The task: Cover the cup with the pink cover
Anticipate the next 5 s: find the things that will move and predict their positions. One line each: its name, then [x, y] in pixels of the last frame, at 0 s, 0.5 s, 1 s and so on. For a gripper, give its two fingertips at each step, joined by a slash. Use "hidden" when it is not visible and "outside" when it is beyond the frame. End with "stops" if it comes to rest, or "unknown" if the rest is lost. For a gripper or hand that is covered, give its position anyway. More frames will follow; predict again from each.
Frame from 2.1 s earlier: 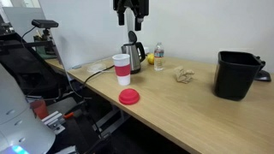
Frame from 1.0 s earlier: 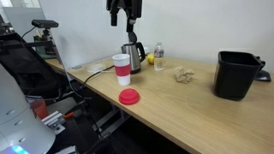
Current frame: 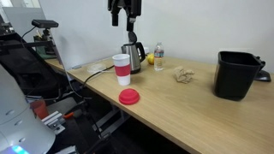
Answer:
gripper: [131, 31]/[116, 27] [130, 31]/[115, 27] [130, 31]/[116, 27] [128, 31]/[115, 27] [128, 31]/[115, 27] [128, 31]/[115, 27] [129, 32]/[116, 28] [123, 43]/[113, 38] [119, 61]/[113, 54] [123, 63]/[117, 56] [124, 66]/[118, 58]

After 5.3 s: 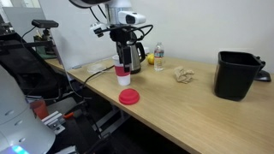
pink cup lid: [129, 97] [129, 97] [129, 97] [129, 97] [129, 96] [130, 96] [130, 96] [130, 96] [135, 95] [140, 94] [140, 95]
gripper: [128, 71]/[122, 64] [132, 85]/[127, 77] [129, 94]/[125, 85] [129, 98]/[125, 90] [130, 97]/[126, 89] [131, 95]/[127, 86] [130, 95]/[126, 87] [128, 99]/[124, 90] [129, 98]/[125, 91] [130, 97]/[128, 93] [131, 99]/[128, 91]

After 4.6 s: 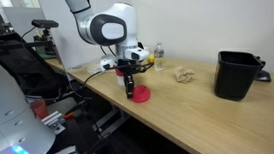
pink cup lid: [140, 94] [140, 95] [140, 95] [140, 95] [140, 95] [142, 95] [143, 94] [144, 94] [148, 89] [149, 72] [138, 47]
gripper: [130, 98]/[128, 93] [132, 100]/[128, 91] [133, 99]/[129, 90] [138, 95]/[133, 86] [138, 98]/[133, 89] [143, 98]/[137, 89] [144, 97]/[138, 89] [145, 97]/[139, 89] [151, 93]/[144, 85] [152, 75]/[145, 69] [141, 44]/[134, 41]

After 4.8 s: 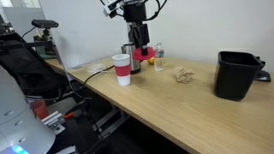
pink cup lid: [144, 53] [130, 37] [122, 37] [121, 42] [120, 46] [121, 50] [121, 53] stops
gripper: [146, 55]/[139, 51] [131, 34]/[125, 33] [124, 36]/[117, 35] [123, 42]/[115, 41] [123, 47]/[115, 46] [123, 50]/[115, 48] [124, 52]/[115, 52] [125, 52]/[116, 52] [124, 53]/[116, 53] stops

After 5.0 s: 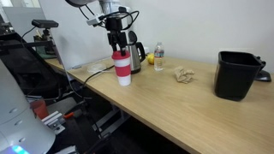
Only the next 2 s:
gripper: [124, 55]/[116, 54] [123, 57]/[116, 54] [125, 57]/[118, 54] [125, 52]/[118, 50] [121, 46]/[113, 44]

